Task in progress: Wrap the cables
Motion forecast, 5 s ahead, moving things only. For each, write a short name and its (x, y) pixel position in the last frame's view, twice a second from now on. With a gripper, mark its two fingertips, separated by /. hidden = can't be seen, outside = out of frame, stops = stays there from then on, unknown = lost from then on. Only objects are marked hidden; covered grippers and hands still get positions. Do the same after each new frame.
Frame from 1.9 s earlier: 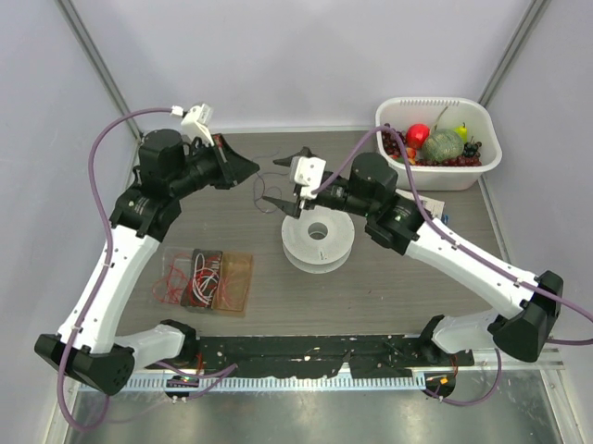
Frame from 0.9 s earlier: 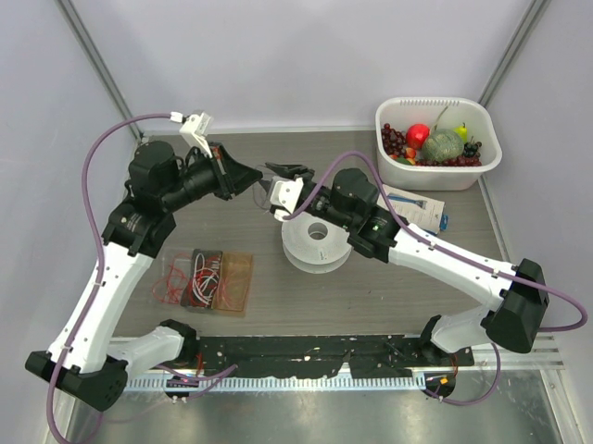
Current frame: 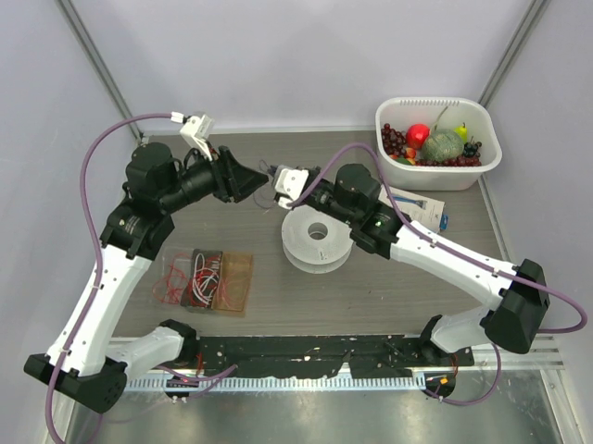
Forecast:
white perforated spool: (318, 237) (318, 237) (318, 237) (318, 237) (318, 235) (313, 259) stops
thin purple cable: (264, 188) (306, 167) (313, 174) (317, 182) (323, 188) (320, 205) (315, 213) (317, 220) (314, 220) stops
robot's left gripper: (256, 171)/(268, 176) (259, 192)/(283, 201) (273, 222)/(290, 225) (288, 228)/(297, 226) (297, 223)/(298, 223) (296, 259)/(296, 259) (298, 262)/(299, 267) (278, 219)/(287, 249) (290, 218)/(295, 242) (301, 234)/(302, 249) (305, 239)/(305, 254)
robot's right gripper: (271, 167)/(271, 166) (334, 100)/(334, 100) (354, 111)/(354, 110) (351, 131)/(351, 131) (363, 144)/(363, 144) (370, 185)/(370, 185) (358, 244)/(358, 244) (355, 251)/(355, 251) (345, 257)/(345, 257) (330, 257)/(330, 257) (321, 258)/(321, 257)

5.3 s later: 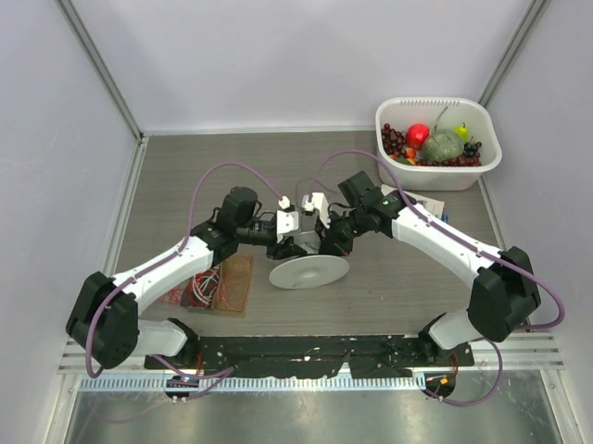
robot's right gripper: (319, 257)/(319, 257) (317, 256)/(317, 256) (321, 255)/(324, 247) (325, 253)/(334, 231) (322, 249)/(327, 228) (319, 253)/(324, 232) (320, 251)/(324, 233) (322, 246)/(326, 230) (321, 246)/(324, 235) (319, 246)/(321, 238) (317, 246)/(317, 246)

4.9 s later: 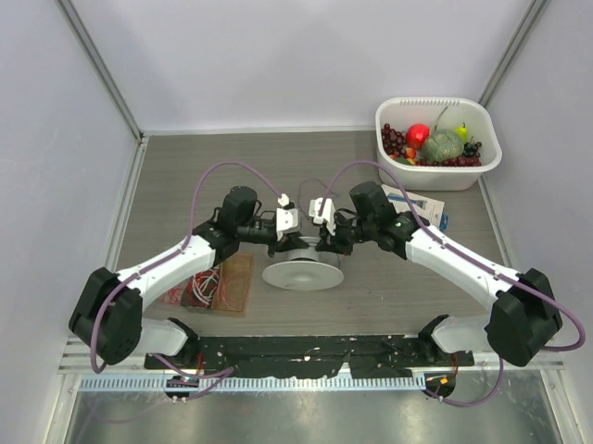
white perforated spool: (304, 262) (303, 260) (304, 259) (306, 258) (302, 242) (297, 222) (296, 177) (299, 127) (294, 82) (286, 55) (284, 51)
thin purple cable: (312, 218) (312, 218) (312, 218) (311, 218) (310, 214) (308, 210) (311, 202) (310, 199) (304, 198) (306, 184) (303, 182)
robot's left gripper: (309, 244)/(309, 246) (310, 238)/(311, 251) (312, 236)/(312, 241) (309, 241)/(310, 242) (304, 240)/(304, 241) (296, 217)/(296, 218) (282, 139)/(283, 139) (280, 103)/(281, 103) (260, 38)/(261, 39) (250, 21)/(251, 21) (245, 15)/(246, 15)
robot's right gripper: (317, 246)/(317, 246) (317, 245)/(317, 245) (317, 244)/(317, 243) (318, 245)/(322, 229) (324, 246)/(331, 220) (340, 216)/(360, 191) (359, 192)/(381, 174) (342, 220)/(359, 200) (335, 223)/(351, 202) (336, 233)/(351, 210) (320, 259)/(330, 230)

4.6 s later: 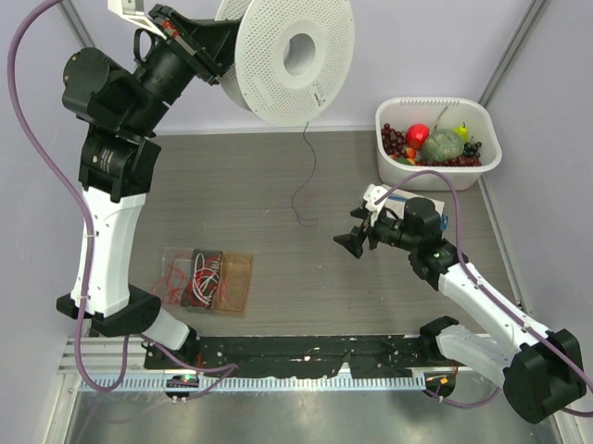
white perforated spool: (285, 54) (284, 50) (285, 48) (268, 47) (252, 97) (249, 133) (253, 157) (258, 180) (267, 198) (278, 206) (267, 140)
thin purple cable: (306, 178) (302, 183) (305, 183) (302, 181) (290, 197) (288, 188) (296, 167) (306, 146) (330, 136) (356, 139) (349, 134)
robot's left gripper: (249, 19)/(249, 19) (246, 16)/(247, 16) (248, 12)/(248, 13) (235, 16)/(236, 16) (233, 77)/(234, 77) (233, 116)/(234, 116) (244, 151)/(245, 151) (251, 163)/(252, 164) (262, 178)/(263, 179) (272, 184)/(272, 185) (248, 124)/(248, 124)
robot's right gripper: (335, 238)/(349, 214) (321, 258)/(331, 229) (312, 252)/(319, 222) (313, 233)/(313, 233) (319, 255)/(319, 255) (321, 218)/(321, 218) (321, 175)/(321, 175) (334, 124)/(334, 124) (381, 69)/(381, 69) (441, 79)/(441, 79) (430, 125)/(430, 125)

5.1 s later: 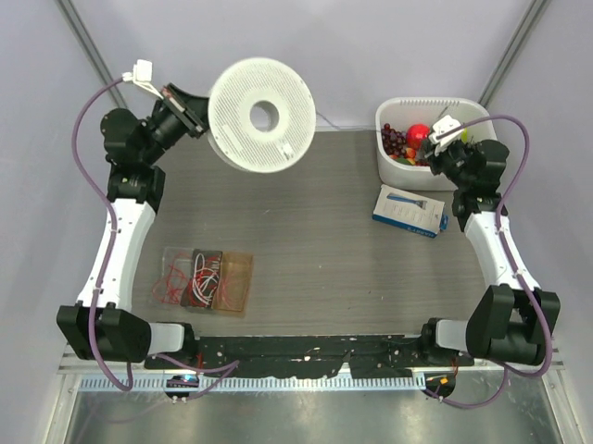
white perforated spool: (261, 116) (229, 57) (236, 74) (263, 106) (286, 135) (293, 140) (301, 141) (299, 139) (300, 135) (310, 122) (310, 121)
thin purple cable: (345, 130) (292, 155) (295, 169) (274, 173) (297, 187) (310, 197) (314, 201) (323, 212) (320, 206) (325, 204) (325, 203)
robot's left gripper: (234, 100)/(234, 100) (193, 47)/(193, 47) (203, 71)/(203, 70) (234, 99)/(234, 98) (260, 125)/(260, 124) (270, 126)/(270, 126) (278, 126)/(278, 126) (278, 124)/(278, 123) (246, 121)/(247, 103) (258, 146)/(258, 128) (274, 138)/(273, 124)
robot's right gripper: (422, 141)/(422, 141) (365, 189)/(365, 189) (362, 201)/(364, 197) (350, 215)/(362, 193) (341, 178)/(355, 166) (341, 158)/(349, 155) (333, 158)/(336, 155) (331, 154)/(331, 155) (334, 148)/(334, 149) (343, 139)/(343, 139) (343, 138)/(343, 138)

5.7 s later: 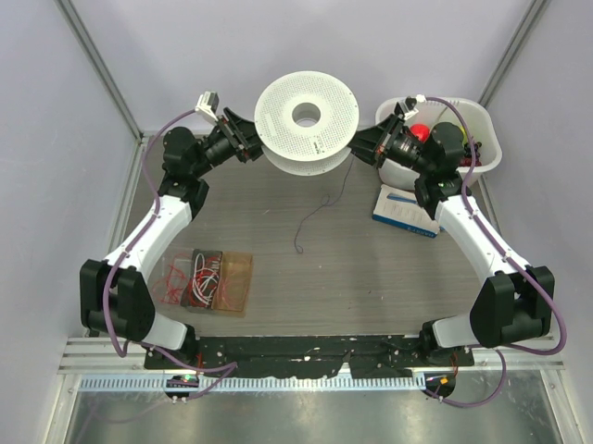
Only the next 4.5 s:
white perforated spool: (307, 123) (307, 122) (303, 117) (285, 107) (287, 113) (288, 113) (290, 113) (287, 117) (270, 137) (273, 155)
thin purple cable: (323, 203) (324, 203) (318, 198) (307, 184) (304, 183) (305, 183) (305, 183) (303, 188) (302, 215) (292, 225)
robot's left gripper: (280, 135)/(280, 129) (280, 132)/(280, 131) (273, 123)/(273, 123) (258, 117)/(258, 116) (259, 122)/(259, 122) (262, 123)/(262, 122) (264, 123)/(264, 123) (262, 126)/(262, 125) (245, 142)/(245, 142) (268, 167)/(269, 167)
robot's right gripper: (339, 140)/(339, 141) (339, 140)/(339, 141) (344, 139)/(346, 149) (349, 193)/(365, 186) (339, 214)/(354, 210) (315, 203)/(329, 198) (314, 207)/(324, 203) (317, 207)/(317, 207) (316, 209)/(316, 209) (305, 163)/(305, 163)

